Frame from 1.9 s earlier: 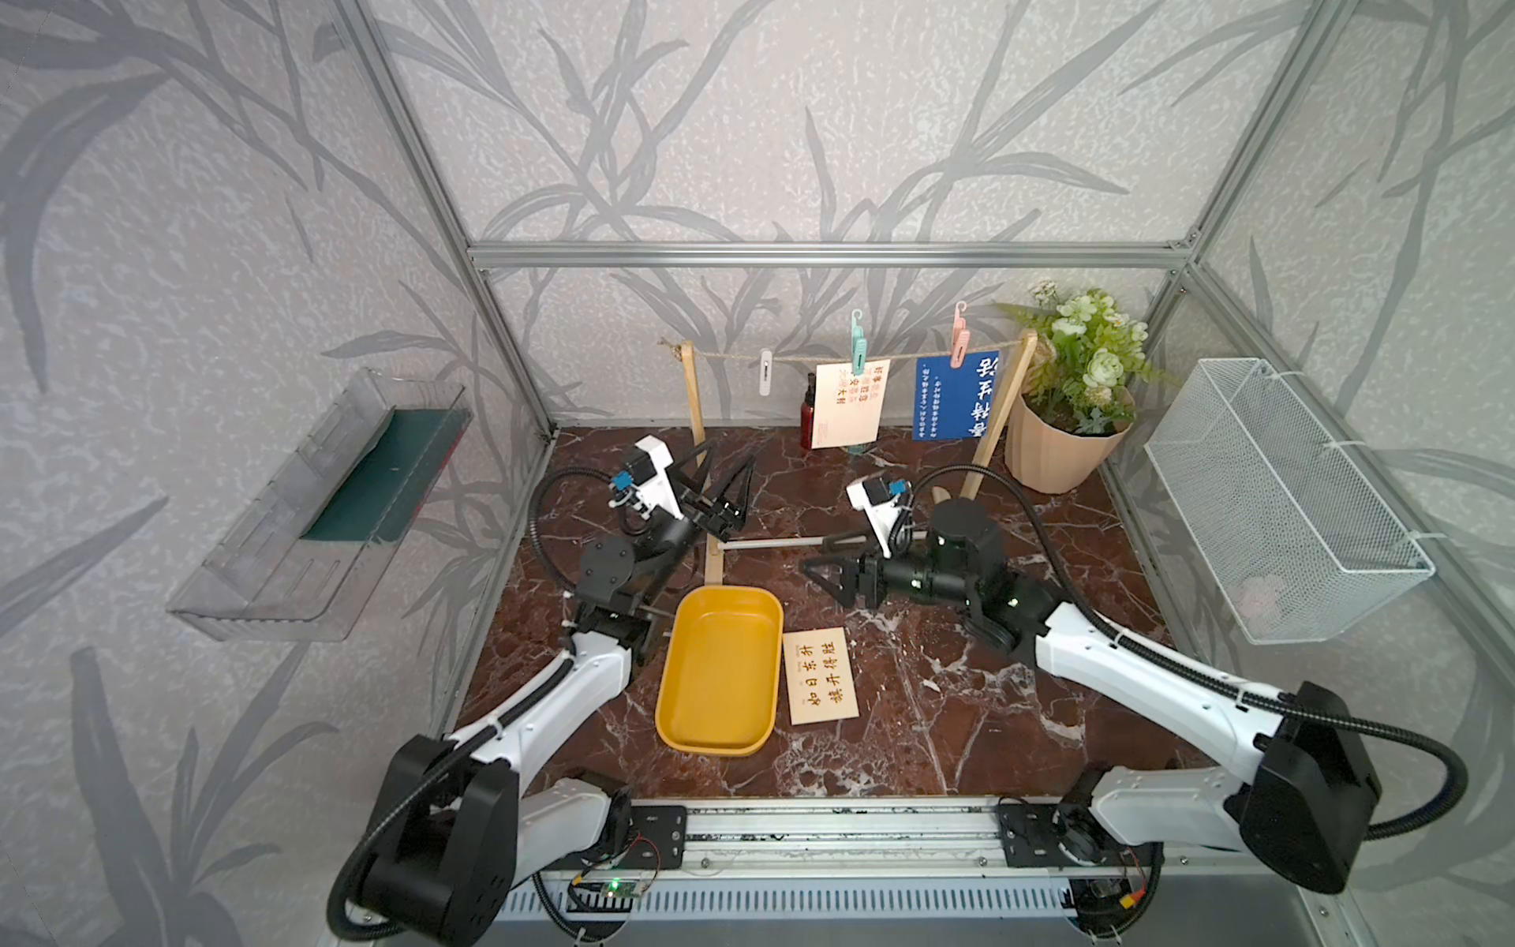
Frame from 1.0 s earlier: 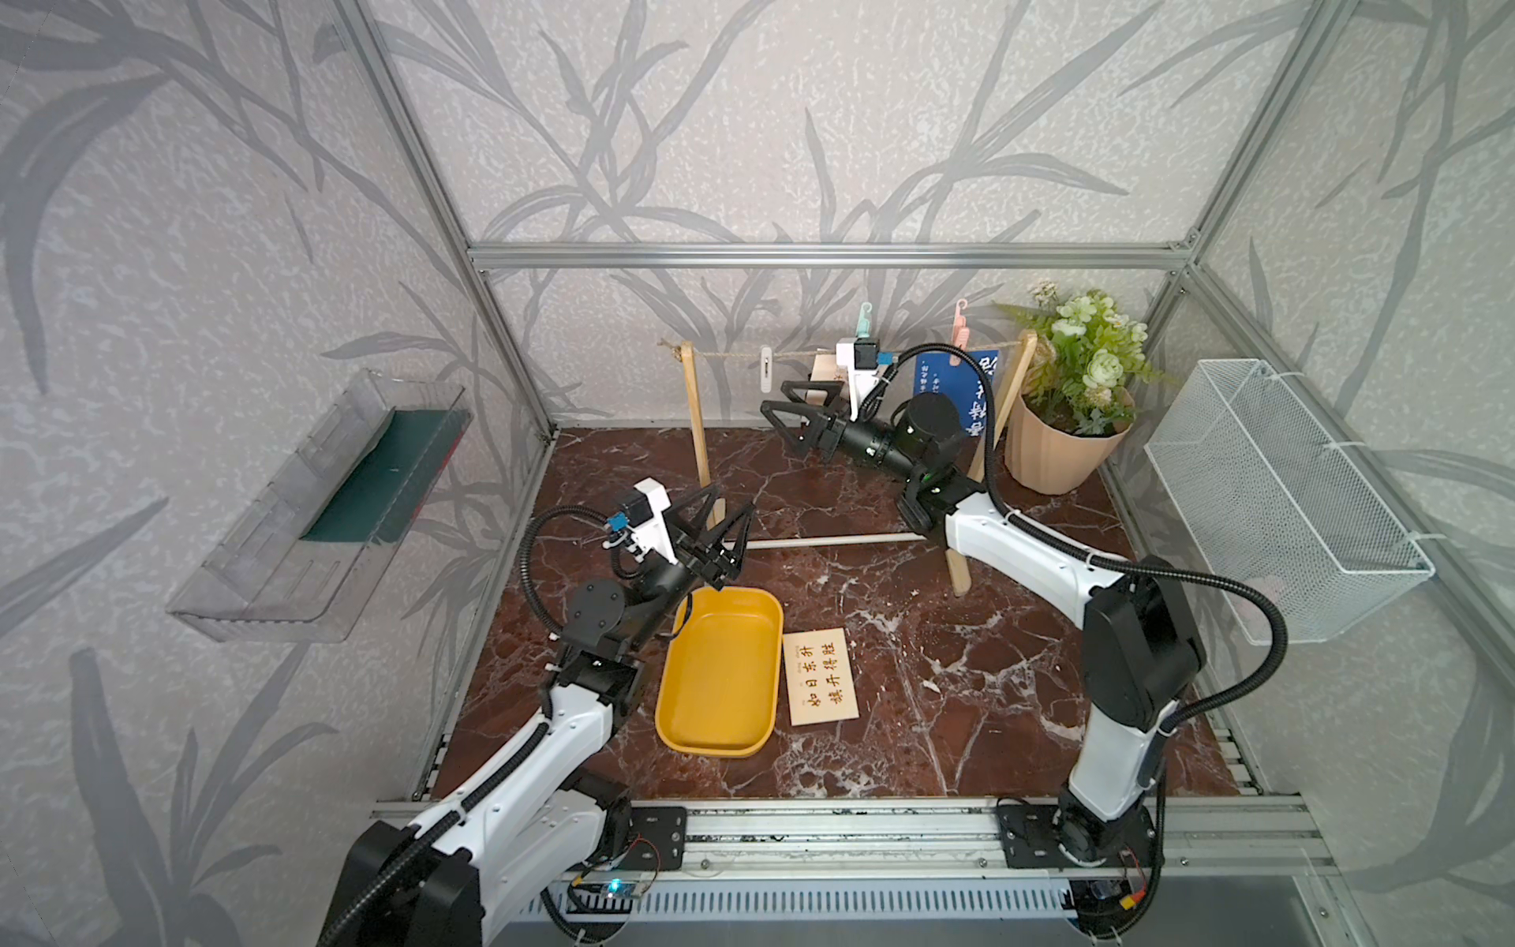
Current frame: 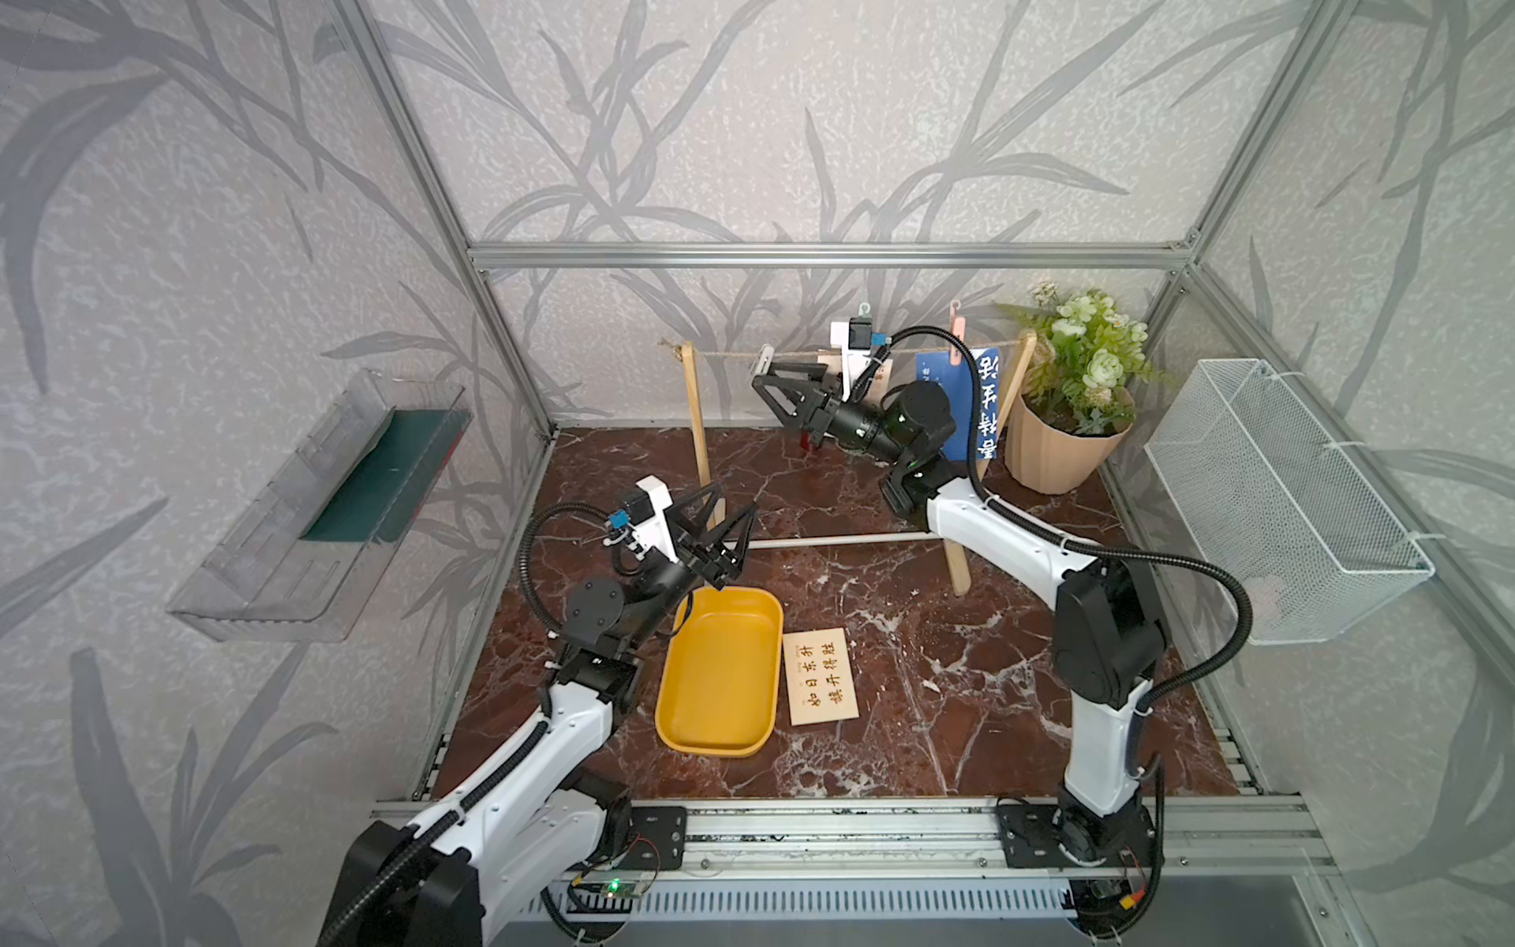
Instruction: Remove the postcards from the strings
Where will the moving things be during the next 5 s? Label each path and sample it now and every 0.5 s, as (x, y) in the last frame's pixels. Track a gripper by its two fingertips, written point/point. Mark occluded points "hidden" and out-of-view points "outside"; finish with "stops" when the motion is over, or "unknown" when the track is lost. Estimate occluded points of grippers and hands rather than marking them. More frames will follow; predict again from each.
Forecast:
white clothespin: (762, 365) (766, 363) (766, 362) (765, 362) (765, 362) (766, 379) (759, 421) (730, 541) (722, 670) (731, 705) (731, 713)
robot's left gripper: (720, 485)/(754, 504) (723, 483)/(756, 504) (726, 483)/(759, 505) (726, 483)/(759, 505) (726, 483)/(759, 505) (726, 483)/(759, 505) (723, 482)/(756, 503) (668, 485)/(709, 497) (679, 477)/(723, 487) (742, 421)/(782, 441) (803, 396)/(835, 422)
robot's right gripper: (757, 377)/(767, 364) (757, 372)/(772, 359) (751, 375)/(764, 365) (753, 374)/(761, 367) (754, 373)/(759, 368) (754, 392)/(758, 389) (748, 425)/(753, 421) (719, 540)/(724, 533) (727, 681)/(729, 670) (758, 657)/(776, 602) (878, 492)/(918, 446)

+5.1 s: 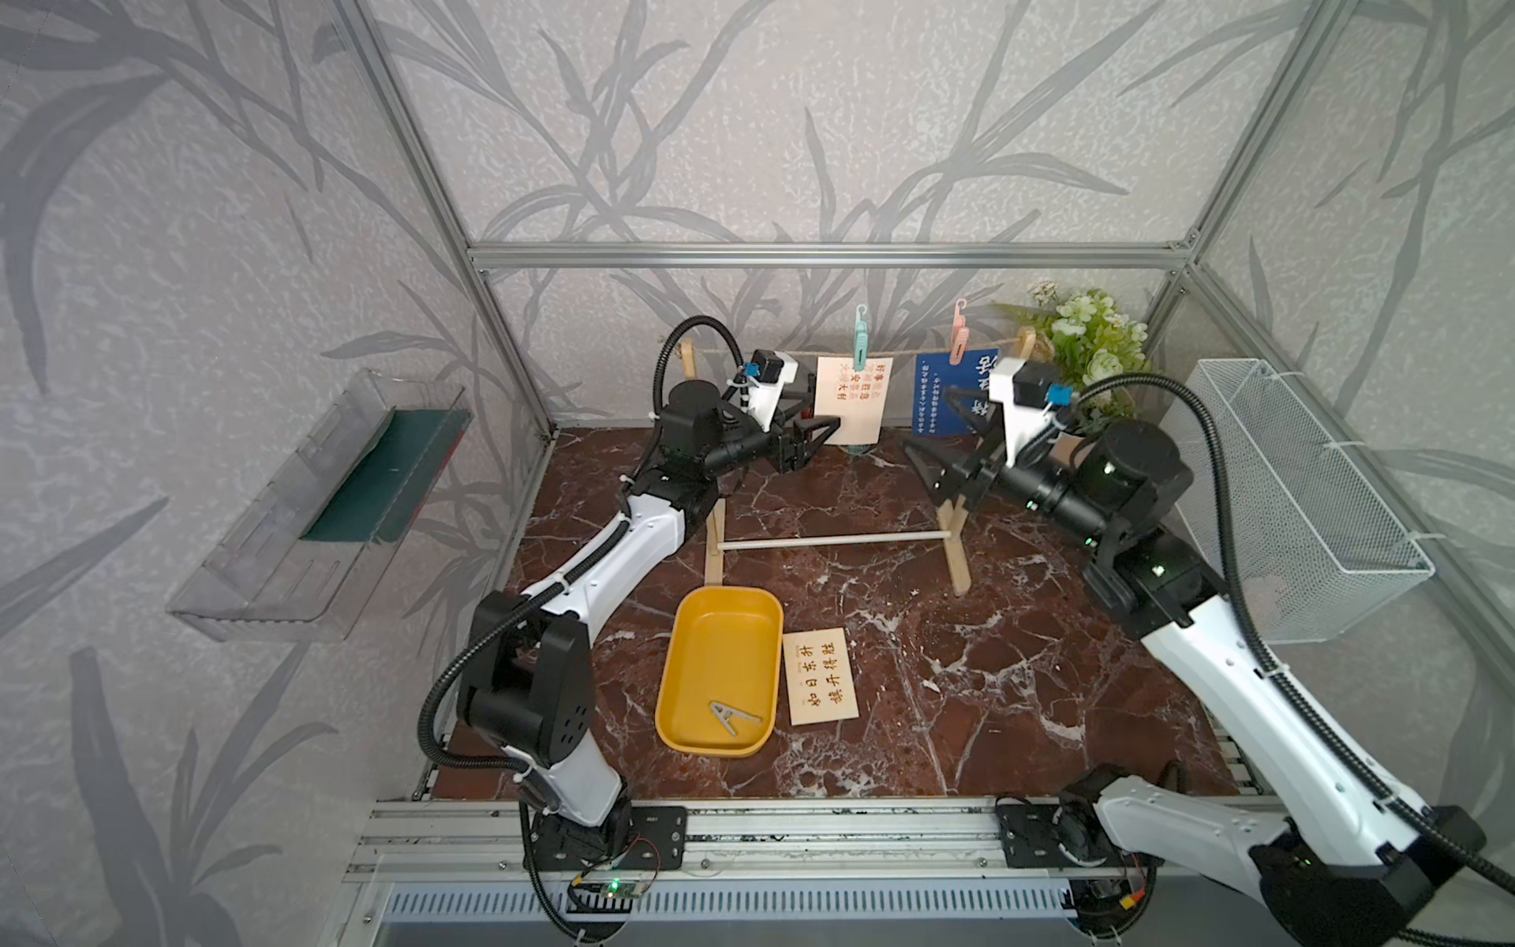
teal clothespin: (862, 339) (861, 340) (854, 340) (843, 334) (844, 334) (843, 331) (845, 334) (847, 338) (848, 332) (862, 308) (867, 358)
cream postcard with red writing: (852, 400) (850, 402) (844, 403) (836, 400) (839, 400) (843, 400) (843, 400) (843, 400) (841, 402) (845, 442) (871, 546)
robot's left gripper: (814, 399)/(839, 422) (833, 410)/(837, 415) (829, 416)/(830, 417) (821, 410)/(822, 410) (826, 410)/(826, 411) (827, 412)/(827, 413) (827, 412)/(827, 413) (827, 412)/(827, 413) (825, 414)/(826, 415) (829, 454)/(829, 455) (860, 561)/(861, 561)
robot's right gripper: (897, 436)/(941, 393) (858, 305)/(903, 265) (845, 340)/(878, 312) (846, 342)/(866, 314) (841, 338)/(855, 307) (832, 335)/(841, 313) (834, 332)/(836, 317) (834, 329)/(835, 322) (834, 319)/(836, 313) (854, 278)/(856, 271) (853, 335)/(856, 326)

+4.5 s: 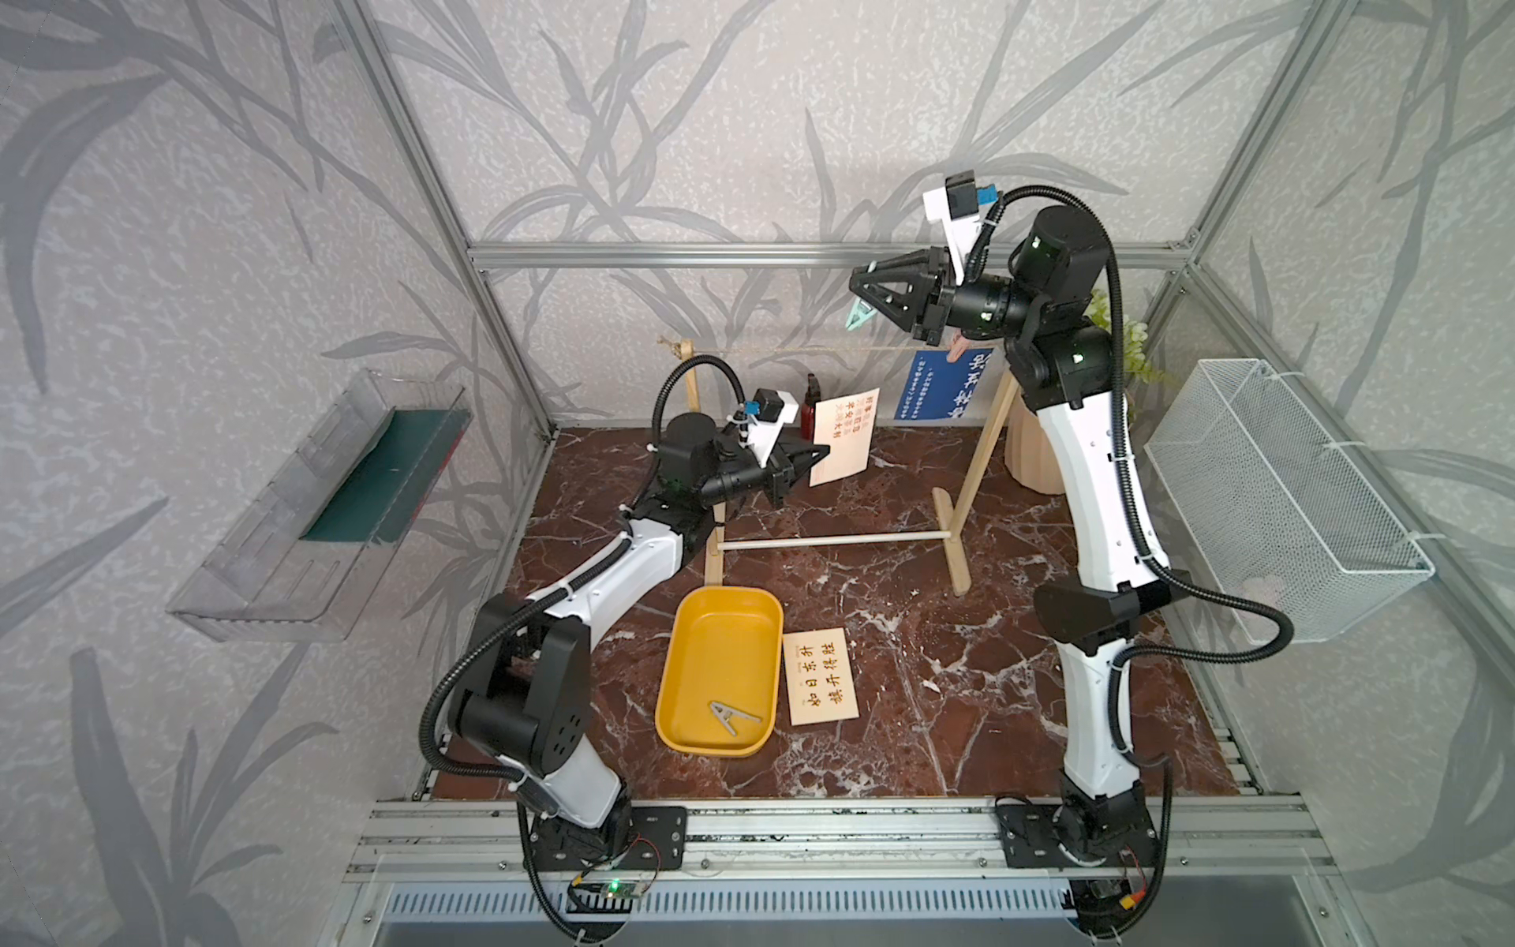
teal clothespin: (862, 305) (866, 348) (872, 504) (871, 552) (788, 630) (734, 727) stops
cream postcard with red writing: (843, 436) (874, 540) (842, 636) (847, 677) stops
robot's left gripper: (828, 449)/(828, 450) (856, 550)/(857, 550) (832, 652)/(833, 652) (791, 658)/(822, 663) (614, 568)/(653, 559) (636, 536)/(689, 530) (751, 427)/(798, 437) (884, 392)/(916, 417) (920, 395)/(938, 419) (931, 410)/(934, 415) (923, 397)/(941, 425)
robot's right gripper: (851, 281)/(853, 274) (852, 323)/(855, 313) (865, 496)/(870, 488) (854, 536)/(859, 530) (766, 621)/(770, 615) (703, 699)/(721, 659) (832, 511)/(865, 462) (952, 328)/(1004, 293) (970, 269)/(1016, 241) (957, 300)/(980, 268) (964, 308)/(979, 270)

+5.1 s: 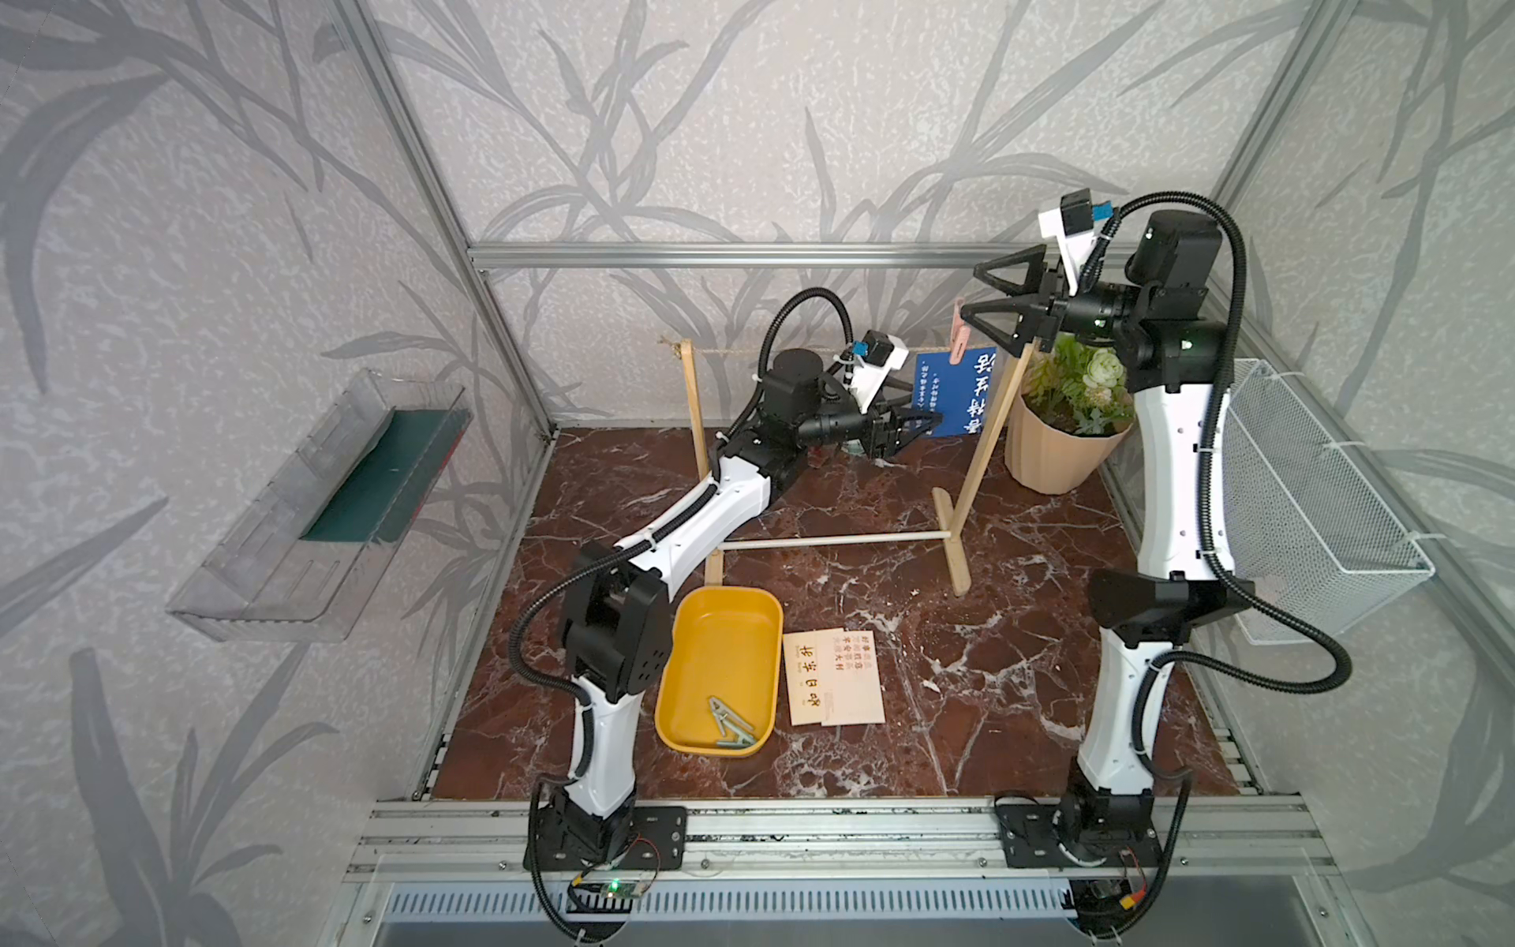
pink clothespin: (959, 334) (959, 334) (940, 339) (928, 339) (928, 341) stops
blue postcard with white writing: (954, 393) (952, 400) (933, 402) (923, 402) (921, 407) (921, 407) (923, 407) (923, 408) (922, 410) stops
robot's left gripper: (925, 393)/(942, 418) (936, 398)/(937, 399) (915, 400)/(916, 401) (907, 401)/(907, 402) stops
robot's right gripper: (963, 310)/(975, 273) (959, 319)/(968, 284) (965, 324)/(968, 286) (923, 346)/(925, 300) (912, 353)/(919, 309) (912, 347)/(912, 324) (912, 340)/(912, 329) (913, 347)/(912, 323) (919, 352)/(920, 325) (920, 347)/(920, 336) (916, 344)/(916, 337)

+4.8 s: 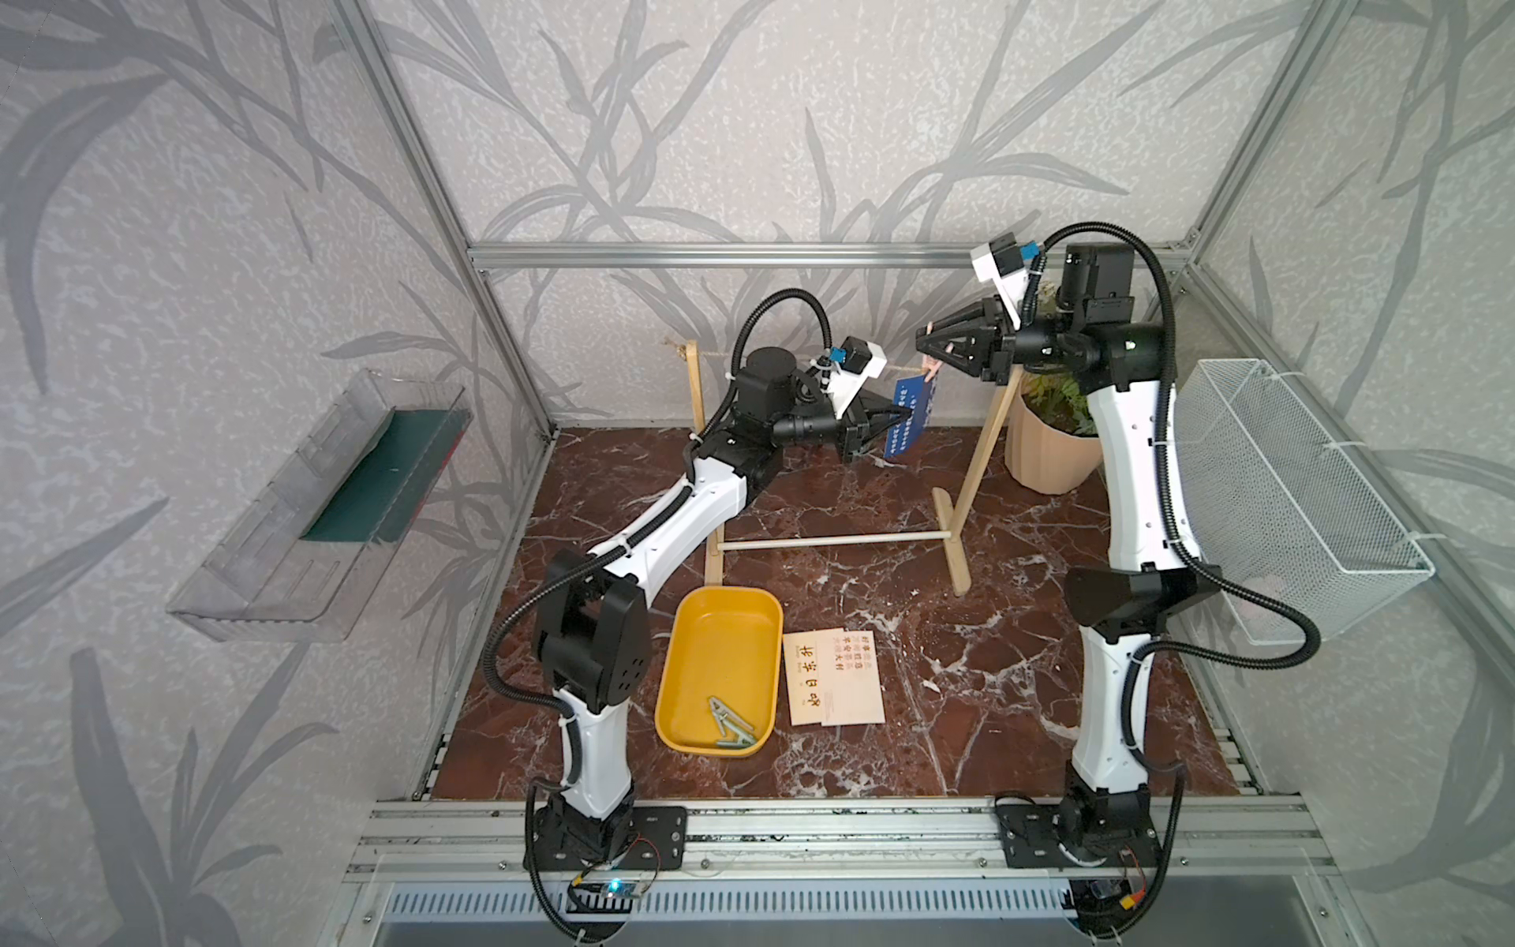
pink clothespin: (930, 353) (928, 352) (926, 350) (922, 348) (921, 349) (921, 350) (924, 350) (925, 359) (921, 356) (909, 348) (902, 374)
blue postcard with white writing: (909, 414) (916, 413) (923, 412) (921, 414) (921, 416) (921, 414) (924, 415) (925, 416) (922, 432) (902, 498) (882, 558)
robot's left gripper: (908, 411)/(909, 411) (909, 410)/(909, 411) (906, 410)/(907, 411) (907, 412)/(907, 413) (906, 413)/(907, 414) (907, 414)/(907, 415) (907, 412)/(907, 413) (907, 412)/(908, 413) (905, 422)/(905, 423) (882, 486)/(882, 487) (871, 557)/(872, 558)
robot's right gripper: (918, 345)/(918, 337) (913, 344)/(913, 336) (931, 345)/(934, 309) (927, 369)/(931, 324) (915, 361)/(915, 326) (917, 351)/(913, 329) (925, 357)/(921, 339) (921, 357)/(919, 347) (917, 345)/(915, 336) (940, 283)/(941, 281) (901, 366)/(903, 362)

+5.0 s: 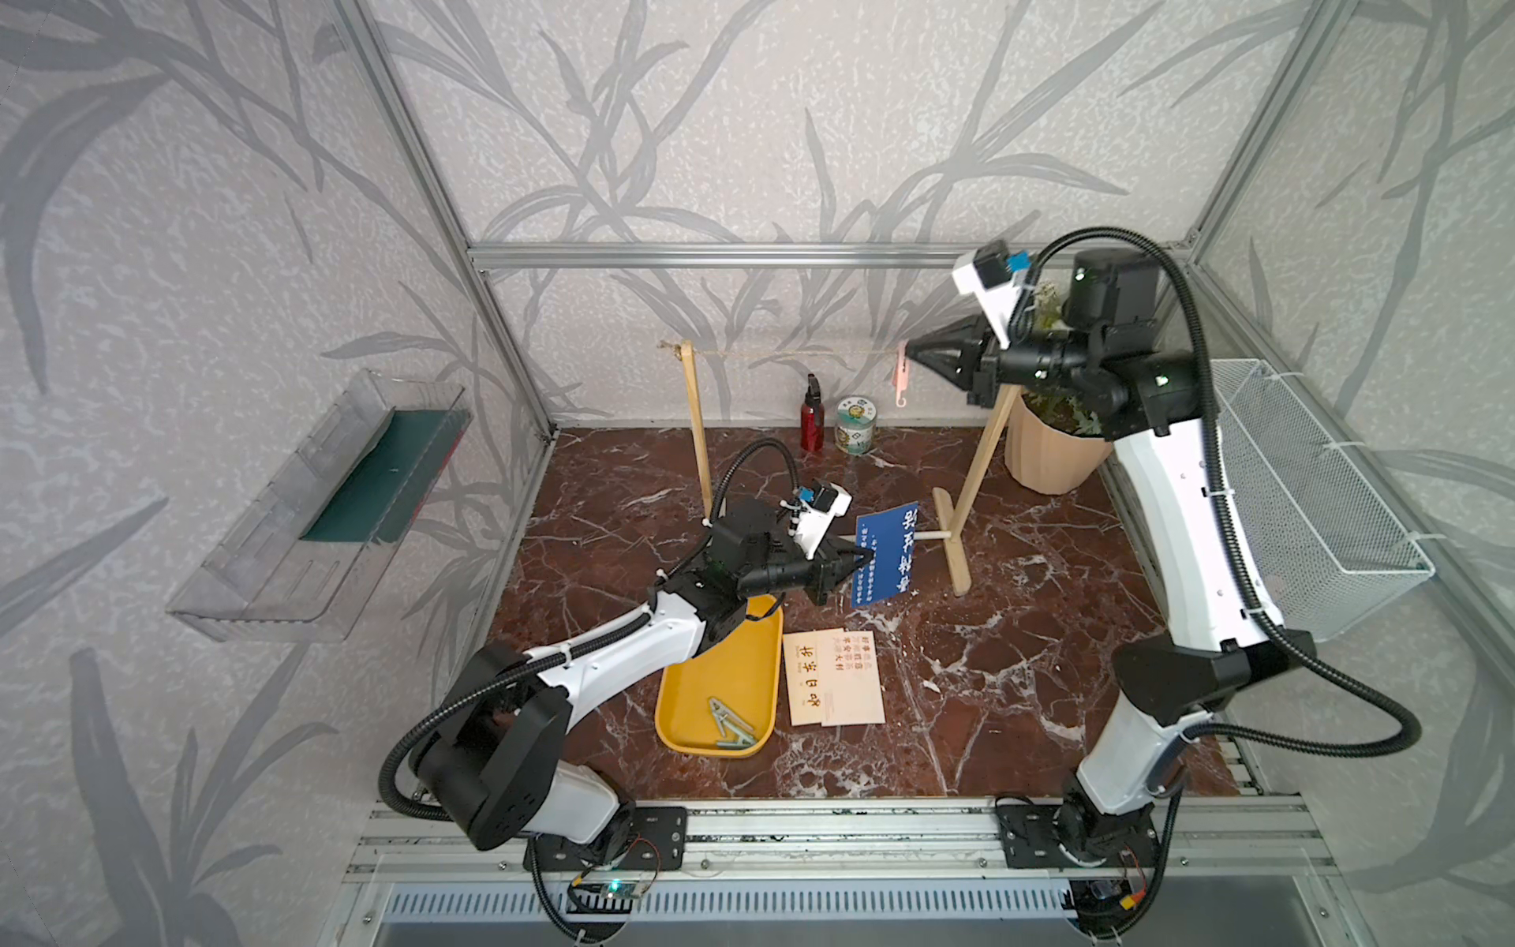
pink clothespin: (902, 374) (901, 373) (900, 372) (900, 370) (900, 363) (903, 358) (908, 354) (904, 372) (898, 387) (871, 496) (851, 565)
blue postcard with white writing: (883, 554) (862, 619) (851, 664) stops
robot's left gripper: (871, 554)/(872, 555) (846, 640)/(846, 641) (813, 634)/(855, 651) (808, 591)/(849, 625) (812, 589)/(852, 626) (813, 589)/(853, 626) (814, 590)/(853, 626) (815, 588)/(853, 626) (816, 585)/(855, 623) (816, 584)/(855, 622) (796, 584)/(840, 618)
robot's right gripper: (907, 351)/(909, 347) (925, 445)/(942, 431) (896, 445)/(928, 426) (883, 424)/(917, 392) (874, 382)/(904, 344) (875, 375)/(888, 349) (879, 367)/(884, 356) (876, 383)/(882, 372) (871, 407)/(878, 395) (867, 402)/(878, 382) (853, 457)/(867, 441)

